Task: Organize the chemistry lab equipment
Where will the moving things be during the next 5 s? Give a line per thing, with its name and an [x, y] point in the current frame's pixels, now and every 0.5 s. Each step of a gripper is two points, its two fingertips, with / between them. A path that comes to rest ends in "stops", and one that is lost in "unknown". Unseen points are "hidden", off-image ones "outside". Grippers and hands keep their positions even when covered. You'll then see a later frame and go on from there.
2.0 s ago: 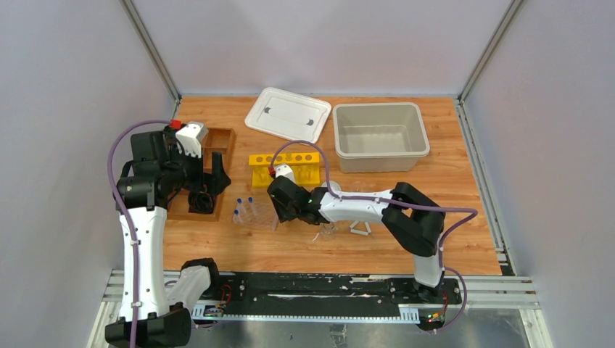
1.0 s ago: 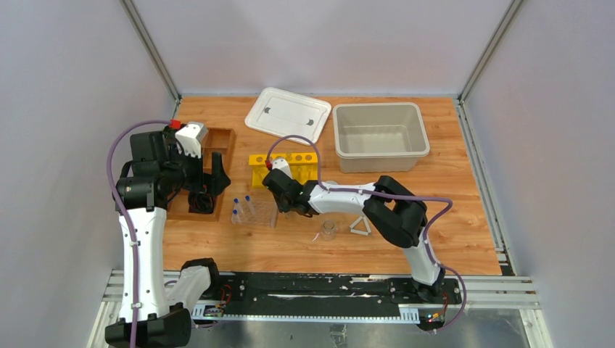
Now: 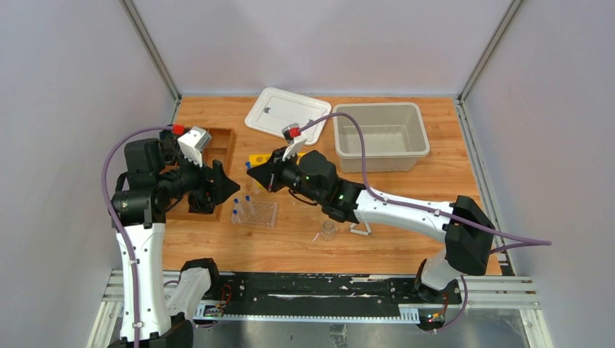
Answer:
blue-capped test tube: [252, 178] [240, 174] [237, 174] [237, 176] [236, 177] [239, 180] [245, 183] [265, 196] hidden hidden hidden
robot's left gripper: [220, 174]/[240, 185] [233, 181]/[244, 188] [241, 186]/[243, 187] [239, 187]/[242, 189] [235, 187]/[237, 189] [234, 187]/[236, 189] [228, 183]/[240, 193] [209, 175]/[234, 186] [203, 174]/[230, 183] stops
robot's right gripper: [250, 170]/[250, 170] [236, 168]/[236, 168] [234, 168]/[234, 168] [226, 171]/[235, 166] [228, 177]/[238, 171] [228, 176]/[238, 171] [230, 172]/[230, 172] [263, 192]/[264, 192] [248, 208]/[248, 207] stops

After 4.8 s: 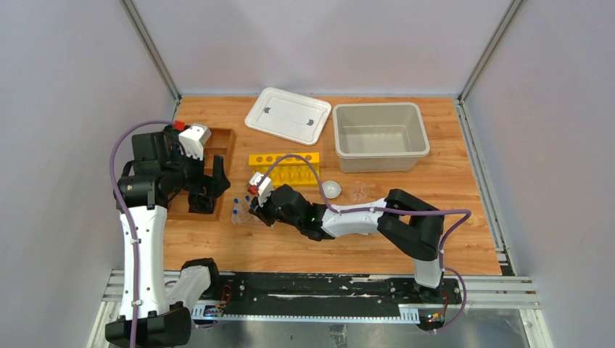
small white dish: [331, 189] [331, 189] [331, 189] [331, 189] [331, 189] hidden hidden hidden hidden hidden [353, 141]
robot's right gripper: [251, 209]/[251, 208] [250, 209]/[250, 209] [256, 213]/[257, 211] [260, 201]/[279, 184] [324, 178]/[341, 173] [322, 199]/[333, 195] [322, 195]/[327, 193] [327, 193]/[327, 193] [331, 176]/[331, 176] [343, 113]/[343, 113] [351, 135]/[351, 135]

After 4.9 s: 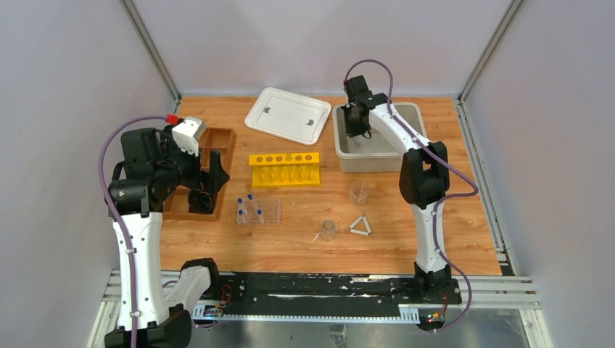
clear glass beaker: [358, 193] [358, 193] [358, 193] [358, 193] [358, 193] hidden hidden hidden [392, 142] hidden hidden
robot's right gripper: [351, 136]/[351, 136] [344, 137]/[349, 137] [355, 119]/[368, 118] [350, 176]/[362, 174] [348, 189]/[357, 187] [352, 196]/[353, 196] [355, 148]/[356, 147] [388, 126]/[389, 126] [391, 133]/[391, 133] [388, 135]/[397, 135] [396, 121]/[408, 122]

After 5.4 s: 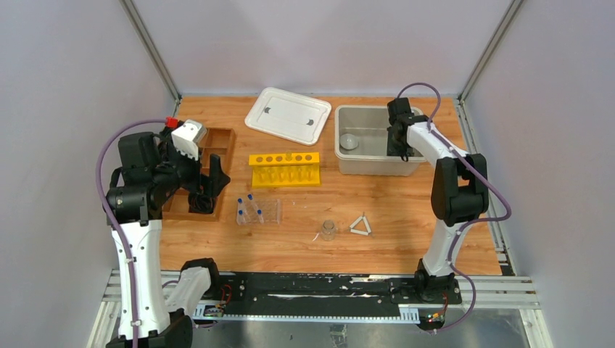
white clay triangle: [360, 227] [360, 227] [360, 227] [360, 227] [361, 227] [363, 224] hidden hidden [392, 140] hidden hidden
robot's right gripper: [394, 160]/[401, 160] [392, 154]/[403, 154] [359, 205]/[373, 203] [347, 220]/[359, 220] [349, 227]/[360, 227] [354, 224]/[359, 224] [359, 218]/[364, 218] [369, 148]/[374, 148] [383, 147]/[387, 147] [380, 168]/[384, 168] [371, 139]/[390, 141]

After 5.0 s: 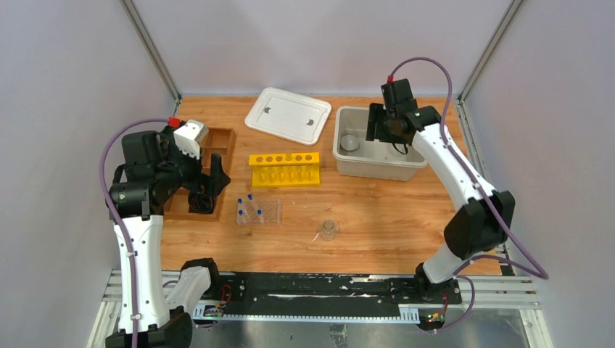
robot's left gripper: [202, 167]/[230, 178] [202, 166]/[230, 178] [198, 167]/[227, 178] [197, 167]/[226, 178] [195, 165]/[225, 176] [194, 165]/[224, 176] [193, 164]/[223, 174] [198, 156]/[225, 162] [235, 112]/[251, 115] [252, 111]/[263, 114] [248, 114]/[256, 115]
robot's right gripper: [368, 138]/[390, 140] [344, 163]/[371, 163] [322, 212]/[339, 203] [321, 227]/[335, 219] [324, 228]/[334, 222] [327, 222]/[335, 217] [355, 128]/[366, 126] [349, 143]/[358, 141] [344, 152]/[352, 151] [343, 167]/[357, 166] [345, 160]/[360, 159]

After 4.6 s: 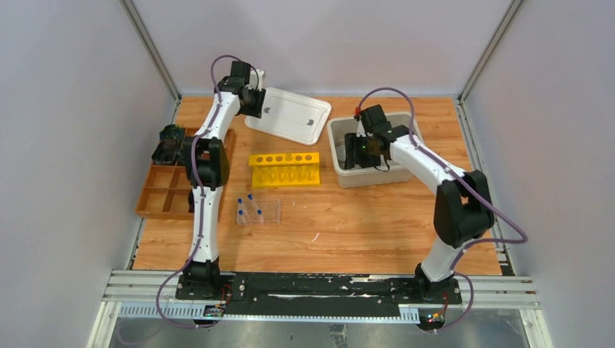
white plastic lid: [288, 115] [288, 115] [288, 115] [288, 116] [289, 120] [289, 120] [286, 120] [282, 105] [288, 87] [306, 67] [305, 88]
robot's left gripper: [252, 114]/[261, 116] [245, 113]/[252, 113] [245, 117]/[252, 117] [246, 122]/[251, 122] [246, 127]/[251, 127] [247, 119]/[252, 119] [249, 121]/[249, 121] [247, 88]/[247, 88] [257, 56]/[257, 57] [263, 33]/[264, 34] [274, 60]/[274, 61]
robot's right gripper: [345, 167]/[360, 166] [346, 163]/[361, 162] [348, 163]/[362, 162] [350, 161]/[364, 160] [350, 162]/[364, 162] [349, 163]/[363, 163] [348, 164]/[362, 164] [347, 159]/[362, 158] [342, 134]/[363, 127] [342, 112]/[365, 96] [350, 113]/[373, 91]

